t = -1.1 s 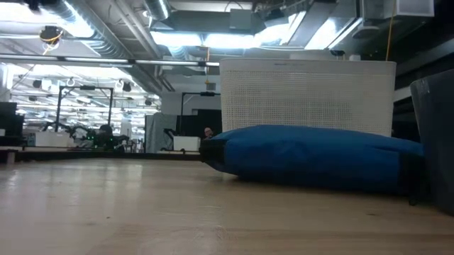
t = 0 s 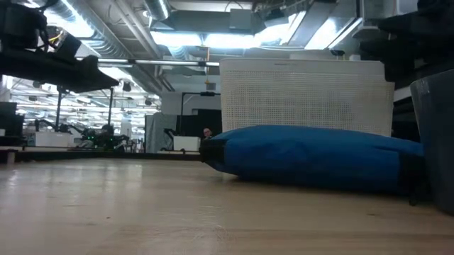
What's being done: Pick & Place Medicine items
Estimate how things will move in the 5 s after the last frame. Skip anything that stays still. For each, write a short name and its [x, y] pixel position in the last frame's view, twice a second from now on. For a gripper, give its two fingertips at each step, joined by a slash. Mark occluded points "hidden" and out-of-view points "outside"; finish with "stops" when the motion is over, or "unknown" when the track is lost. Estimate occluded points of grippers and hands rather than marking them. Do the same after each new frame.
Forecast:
robot's left gripper: [111, 85]/[118, 83] [112, 87]/[119, 85] [115, 91]/[121, 90] [115, 91]/[121, 89] [115, 92]/[121, 89] [122, 81]/[126, 76] [126, 70]/[123, 63] stops
robot's right gripper: [383, 15]/[364, 35] [430, 10]/[388, 38] outside outside outside/[432, 11] stops

